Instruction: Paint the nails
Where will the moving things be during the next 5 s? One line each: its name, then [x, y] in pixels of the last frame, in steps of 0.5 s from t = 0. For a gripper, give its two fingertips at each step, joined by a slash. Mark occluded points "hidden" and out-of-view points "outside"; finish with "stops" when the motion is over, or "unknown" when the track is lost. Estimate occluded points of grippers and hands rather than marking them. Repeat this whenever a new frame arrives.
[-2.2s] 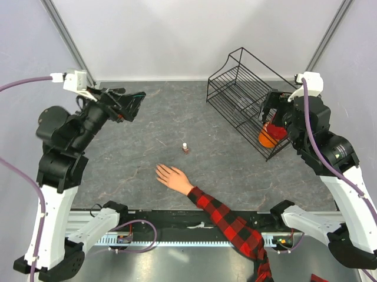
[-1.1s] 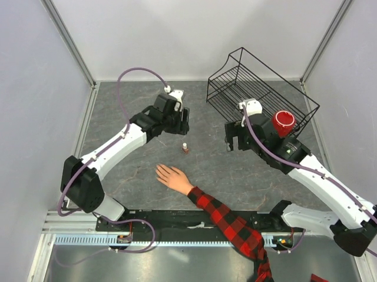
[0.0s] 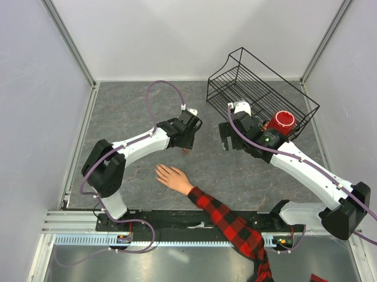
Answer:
nail polish bottle: [186, 150] [187, 150] [198, 158] [198, 167] [196, 172] [195, 168] [196, 161] [196, 159] [197, 157] [196, 148] [201, 155]
white polish cap with brush: hidden hidden [194, 154] [192, 163] [191, 167] [191, 162] [192, 155] [193, 152] [194, 150] hidden [197, 150]
robot's left gripper: [183, 144]/[189, 145] [186, 146]/[186, 146] [196, 150]/[196, 150] [191, 165]/[191, 165] [191, 168]/[191, 168] [191, 147]/[194, 160] [194, 149]/[196, 155] [198, 152]/[198, 152] [198, 151]/[198, 151] [191, 140]/[191, 140] [187, 135]/[198, 144]
robot's right gripper: [227, 141]/[248, 137] [225, 143]/[247, 138] [200, 160]/[211, 147] [199, 176]/[197, 165] [196, 176]/[196, 172] [197, 170]/[197, 165] [197, 164]/[197, 159] [194, 164]/[197, 153] [194, 160]/[194, 157] [190, 149]/[193, 146] [198, 154]/[201, 150]

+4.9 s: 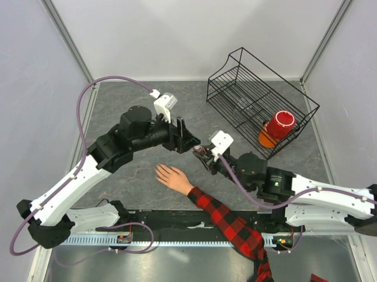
nail polish bottle: [201, 151] [201, 166] [201, 169] [199, 164] hidden [200, 146] [198, 160] [198, 164] [196, 157] hidden [204, 152]
white polish cap with brush: [197, 147] [198, 160] [197, 163] [196, 158] hidden [196, 140] [195, 155] [194, 158] [194, 150] hidden [201, 145]
robot's left gripper: [187, 135]/[199, 140] [195, 142]/[196, 157] [200, 160]/[196, 171] [199, 155]/[199, 155] [191, 125]/[191, 125] [180, 127]/[192, 139] [196, 147]/[195, 162] [197, 156]/[195, 165] [197, 131]/[197, 131] [189, 124]/[197, 128] [192, 135]/[195, 152]
robot's right gripper: [195, 150]/[198, 147] [195, 170]/[197, 165] [195, 174]/[196, 168] [194, 163]/[195, 158] [191, 134]/[195, 132] [196, 147]/[199, 143] [193, 171]/[194, 166] [193, 169]/[193, 164] [188, 144]/[191, 140] [191, 139]/[195, 135] [198, 158]/[200, 153]

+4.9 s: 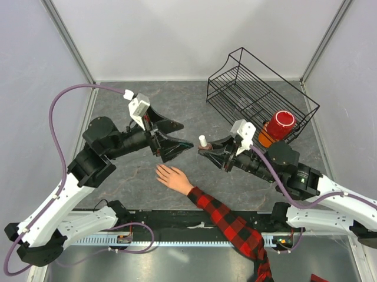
nail polish bottle: [205, 147] [200, 162] [197, 159] [198, 149] [201, 141] [203, 149] [201, 154] [201, 156] [201, 154] hidden [201, 149]
white polish cap with brush: [203, 140] [197, 156] [195, 153] [197, 142] [199, 134] [200, 142] [198, 147] [198, 148] [199, 146] hidden [199, 143]
robot's left gripper: [185, 126]/[193, 142] [199, 142]/[198, 158] [199, 147]/[197, 160] [199, 137]/[199, 137] [193, 126]/[196, 128] [191, 143]/[194, 163] [194, 146]/[194, 169] [198, 138]/[200, 159] [205, 146]/[205, 148] [201, 122]/[201, 122] [187, 123]/[200, 134]
robot's right gripper: [200, 149]/[202, 144] [195, 166]/[196, 161] [193, 164]/[193, 159] [191, 148]/[193, 143] [191, 137]/[195, 133] [198, 152]/[200, 147] [196, 159]/[197, 155] [197, 160]/[197, 156] [197, 159]/[197, 154] [195, 133]/[200, 130] [196, 149]/[199, 145]

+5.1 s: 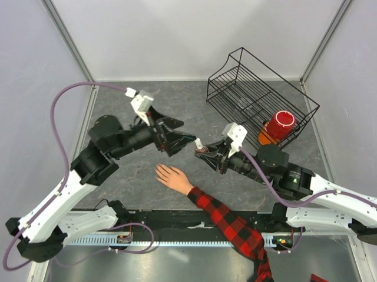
nail polish bottle: [201, 149] [203, 155] [204, 155] [203, 145] hidden [193, 140] [199, 143] [198, 143] stops
white polish cap with brush: [199, 143] [200, 149] [201, 148] [201, 137] hidden [188, 134] [195, 136] [193, 137] stops
robot's left gripper: [185, 123]/[196, 136] [201, 139]/[201, 154] [203, 145]/[202, 156] [206, 138]/[206, 138] [193, 121]/[194, 121] [179, 114]/[192, 123] [185, 118]/[194, 126] [187, 127]/[193, 132] [190, 132]/[195, 137] [191, 135]/[194, 138] [191, 134]/[191, 134]
robot's right gripper: [197, 152]/[199, 147] [198, 162]/[200, 157] [199, 159]/[200, 154] [197, 148]/[199, 144] [190, 133]/[194, 130] [190, 142]/[193, 138] [195, 146]/[197, 142] [193, 147]/[196, 143] stops

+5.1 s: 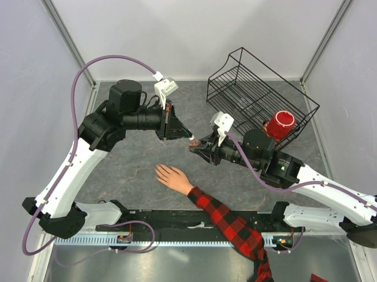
nail polish bottle: [195, 143] [195, 143] [195, 144] [196, 145] [204, 141] [217, 126] [217, 122] stops
white polish cap with brush: [191, 137] [190, 135] [189, 133] [186, 130] [183, 127] hidden hidden hidden hidden hidden hidden
robot's left gripper: [191, 134]/[191, 134] [190, 132]/[190, 132] [188, 129]/[188, 129] [187, 127]/[187, 127] [175, 123]/[175, 123] [149, 157]/[149, 157] [148, 156]/[148, 156] [152, 164]/[152, 164] stops
robot's right gripper: [191, 148]/[193, 143] [191, 147]/[194, 143] [191, 148]/[193, 143] [191, 148]/[193, 144] [199, 149]/[202, 145] [212, 126]/[217, 123] [214, 122]/[218, 120] stops

